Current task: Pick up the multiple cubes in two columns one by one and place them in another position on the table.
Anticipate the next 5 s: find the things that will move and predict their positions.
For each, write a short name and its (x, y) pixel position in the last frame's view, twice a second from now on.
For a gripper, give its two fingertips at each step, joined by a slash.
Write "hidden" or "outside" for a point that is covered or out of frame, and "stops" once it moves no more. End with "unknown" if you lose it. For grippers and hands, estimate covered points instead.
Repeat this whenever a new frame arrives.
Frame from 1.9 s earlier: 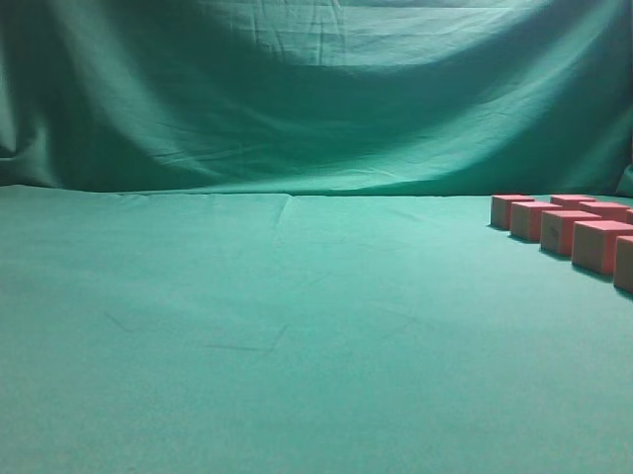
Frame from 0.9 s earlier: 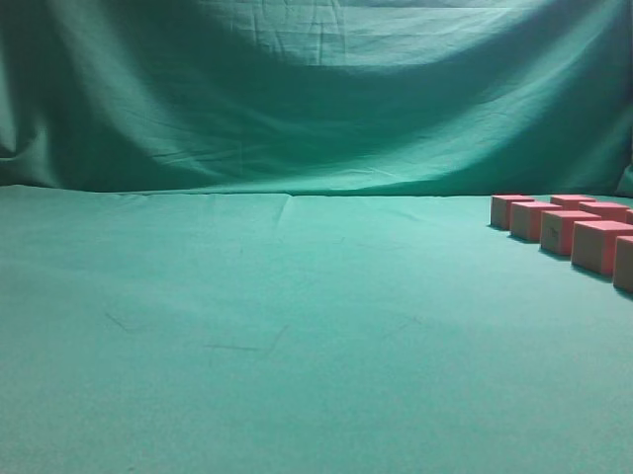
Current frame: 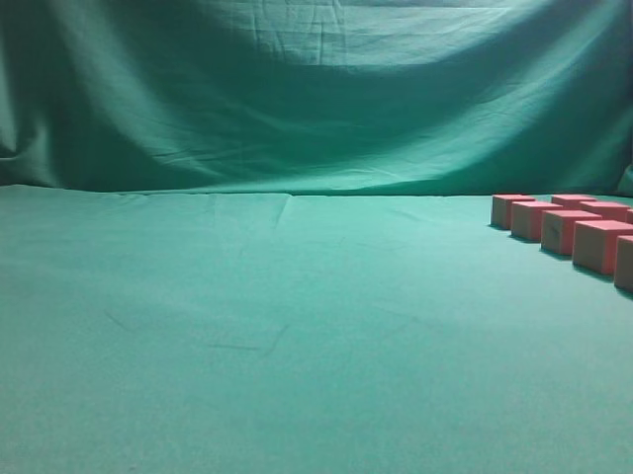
pink cube: (631, 267) (631, 267) (631, 267) (631, 267) (631, 267) (631, 266) (631, 264) (554, 170) (444, 109) (403, 180) (390, 221)
black robot gripper: outside outside outside outside outside (612, 206)/(631, 203) (616, 245)/(631, 239) (536, 171)/(566, 165) (424, 110)/(463, 105) (386, 182)/(418, 176) (374, 223)/(405, 216)

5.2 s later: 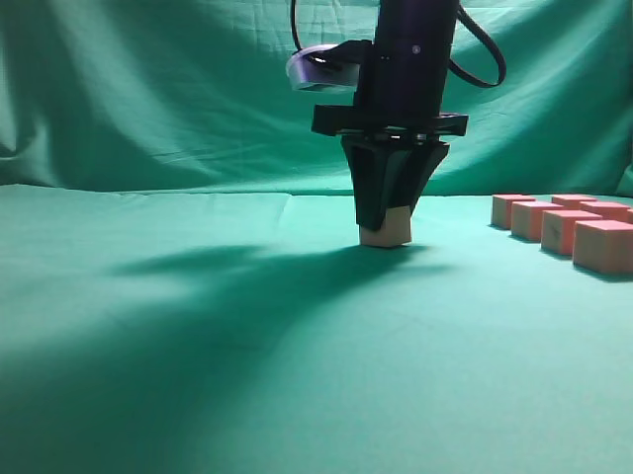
pink cube: hidden hidden hidden hidden hidden hidden hidden hidden hidden (316, 136) (322, 179)
black robot gripper: (370, 228)/(401, 221) (351, 228)/(408, 222) (334, 83)/(405, 84) outside outside outside outside outside outside (303, 139)/(329, 133) (312, 183)/(333, 176)

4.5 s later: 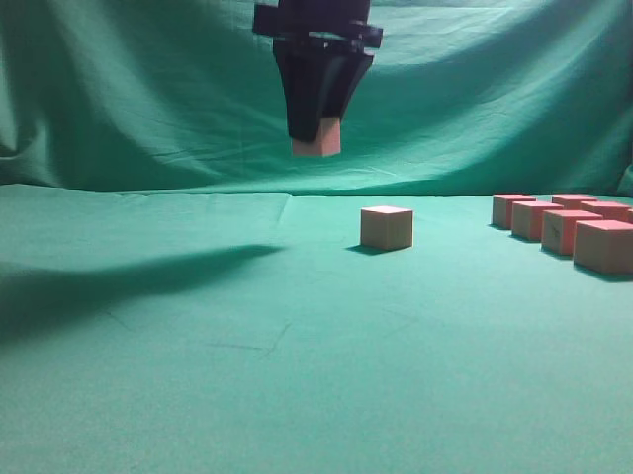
pink cube: (316, 136) (323, 181) (326, 213) (324, 220) (326, 218) (332, 218) (330, 220) stops
black robot gripper: (303, 139)/(329, 133) (312, 185)/(334, 178) (317, 217)/(336, 209) (315, 224)/(334, 216) (317, 222)/(336, 214) (323, 223)/(343, 213) (315, 227)/(345, 214) (307, 231)/(347, 215) outside outside outside

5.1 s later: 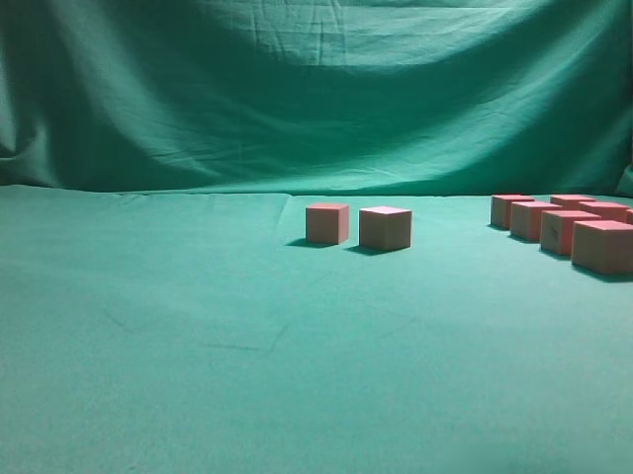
pink cube: (605, 247) (605, 247) (605, 247) (606, 247) (605, 234) (502, 140) (320, 109) (265, 181) (266, 214) (267, 221) (265, 223)
black robot gripper: outside outside (573, 213)/(631, 211) (572, 248)/(631, 245) (570, 251)/(631, 246) (468, 156)/(530, 149) (290, 124)/(342, 121) (238, 196)/(285, 196) (241, 230)/(287, 228) (243, 238)/(289, 234) (232, 235)/(288, 230)

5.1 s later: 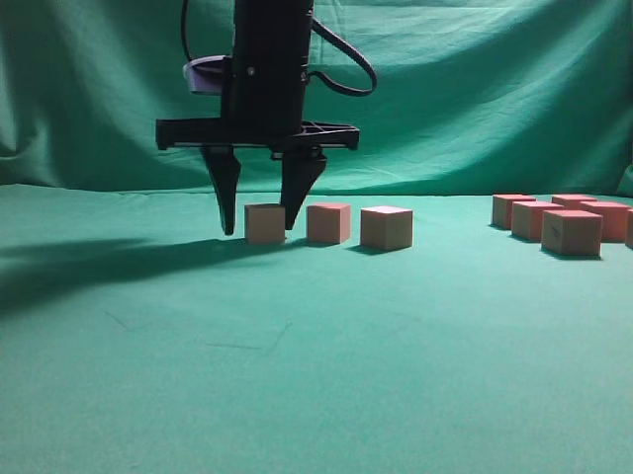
pink cube: hidden hidden hidden hidden hidden hidden hidden hidden hidden (554, 103) (285, 108)
black robot gripper: (228, 234)/(288, 229) (213, 218)/(266, 209) outside outside outside outside outside outside outside (519, 120)/(585, 109) (252, 125)/(310, 134)

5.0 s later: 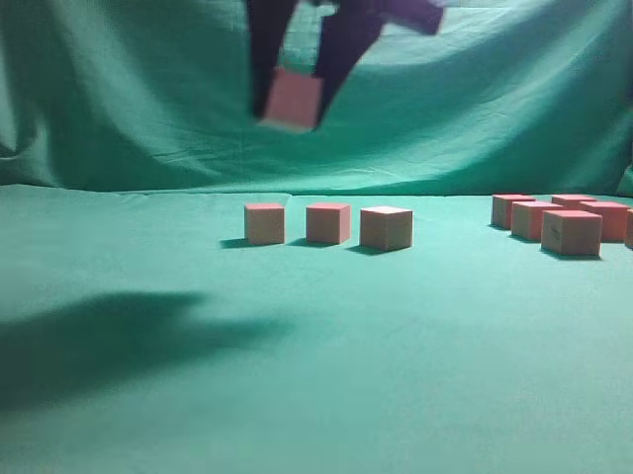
pink cube: (292, 100) (214, 197) (220, 220) (219, 227) (219, 235) stops
black robot gripper: (258, 118)/(316, 126) (182, 212)/(237, 221) (190, 234)/(243, 238) (174, 235)/(258, 241) (159, 235)/(273, 244) (146, 91)/(259, 104) outside outside (549, 162)/(629, 161) (521, 222)/(605, 223) (540, 224)/(595, 220)

